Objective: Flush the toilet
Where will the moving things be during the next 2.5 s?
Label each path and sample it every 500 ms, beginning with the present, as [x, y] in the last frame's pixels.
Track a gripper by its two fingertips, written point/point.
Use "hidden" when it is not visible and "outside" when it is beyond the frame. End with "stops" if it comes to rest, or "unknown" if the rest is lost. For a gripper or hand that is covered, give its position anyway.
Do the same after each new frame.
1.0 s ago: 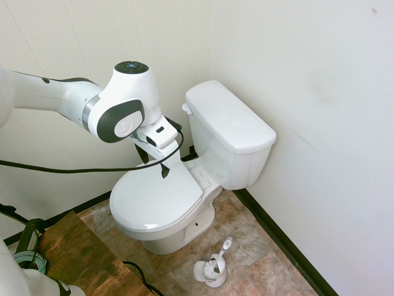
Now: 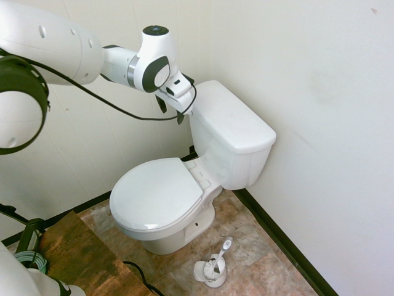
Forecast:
robot gripper: [164, 113]/[179, 125] [167, 102]/[179, 112] [172, 101]/[179, 107] [179, 103]/[182, 105] [183, 105]/[183, 106] [183, 108]/[184, 109]

